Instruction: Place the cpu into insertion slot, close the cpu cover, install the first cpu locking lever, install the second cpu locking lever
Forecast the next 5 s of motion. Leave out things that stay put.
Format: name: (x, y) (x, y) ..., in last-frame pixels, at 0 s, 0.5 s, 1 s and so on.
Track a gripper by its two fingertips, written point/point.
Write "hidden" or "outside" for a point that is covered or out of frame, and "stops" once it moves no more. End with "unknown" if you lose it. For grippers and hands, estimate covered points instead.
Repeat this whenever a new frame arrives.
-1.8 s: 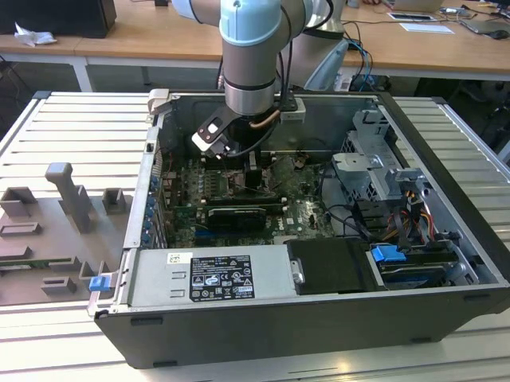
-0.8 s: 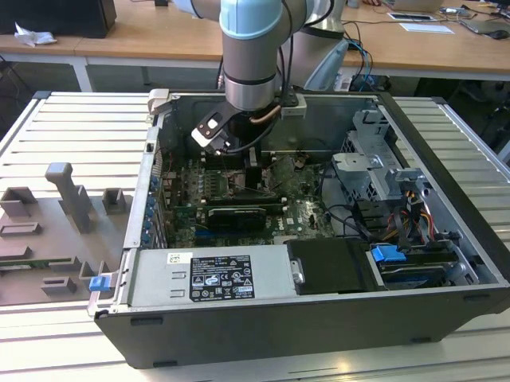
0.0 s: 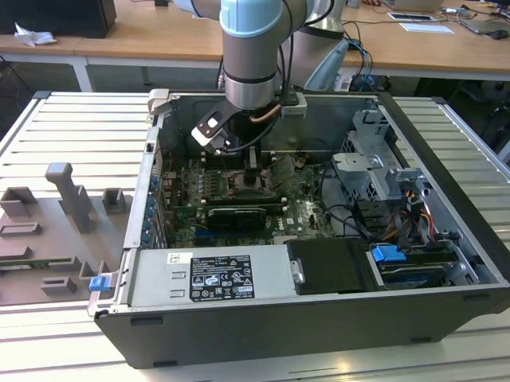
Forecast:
gripper: (253, 196)/(251, 189) (252, 192)/(252, 192) (252, 192)/(252, 191) (252, 191)/(252, 191) (254, 190)/(254, 190) (257, 189)/(257, 189) (258, 183)/(258, 183) (258, 180)/(258, 180) (267, 172)/(267, 172) (272, 172)/(272, 172) (274, 172)/(274, 172)

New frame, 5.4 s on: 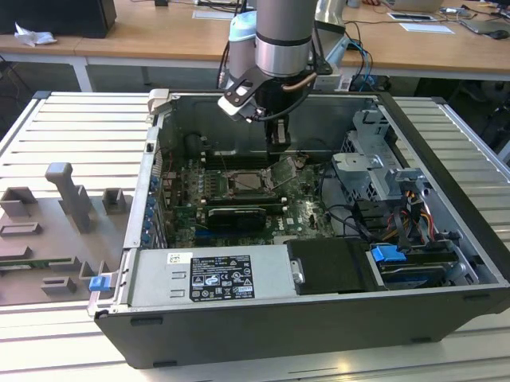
gripper: (275, 172)/(275, 172) (277, 172)/(277, 171) (281, 172)/(281, 171) (287, 172)/(287, 172) (288, 172)/(288, 172) (289, 172)/(289, 172) (291, 172)/(291, 171) (297, 171)/(297, 171) (304, 171)/(304, 171) (306, 172)/(306, 172) (309, 172)/(309, 172)

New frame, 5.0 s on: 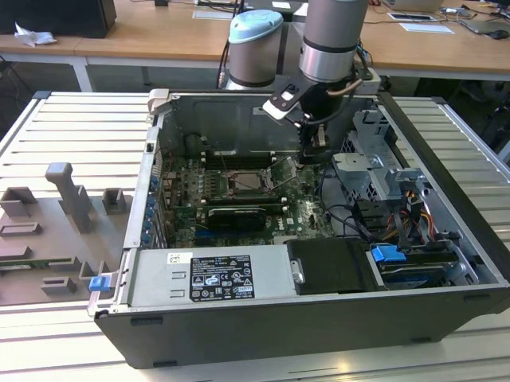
metal CPU socket cover: (282, 172) (282, 172) (282, 172) (281, 172) (279, 171) (277, 169) (274, 169) (272, 168) stops
gripper: (309, 172)/(309, 172) (310, 174)/(310, 174) (309, 177)/(309, 177) (306, 177)/(306, 177) (303, 177)/(303, 177) (296, 178)/(296, 177) (290, 178)/(290, 178) (286, 178)/(286, 178) stops

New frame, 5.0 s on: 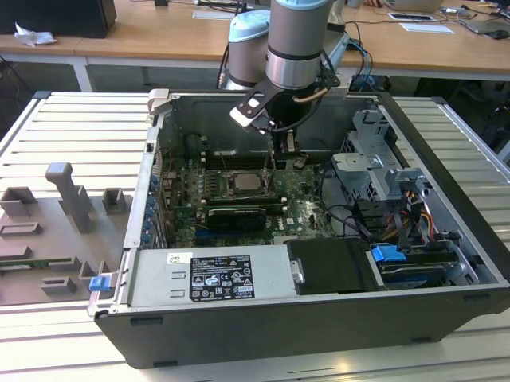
metal CPU socket cover: (269, 168) (269, 168) (269, 168) (263, 172) (258, 175) (253, 179) (248, 182) stops
gripper: (282, 178)/(282, 178) (282, 178)/(282, 178) (281, 178)/(281, 178) (280, 179)/(280, 178) (279, 179)/(279, 178) (277, 179)/(277, 179) (276, 179)/(276, 179) (275, 180)/(275, 180) (269, 184)/(269, 183) (261, 185)/(261, 184) (253, 186)/(253, 185)

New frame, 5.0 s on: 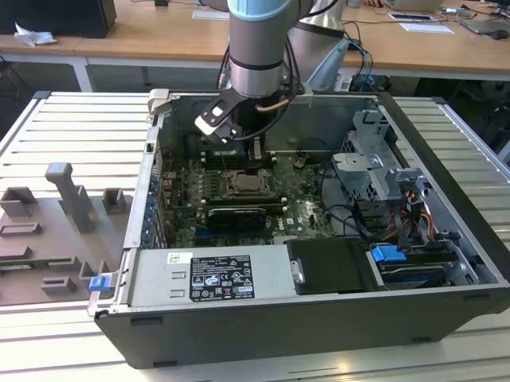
gripper: (253, 186)/(253, 185) (250, 186)/(250, 186) (249, 186)/(249, 186) (247, 186)/(247, 186) (247, 185)/(247, 185) (247, 185)/(247, 184) (247, 183)/(247, 183) (248, 179)/(247, 179) (248, 174)/(248, 174) (248, 169)/(248, 169) (248, 169)/(248, 169)

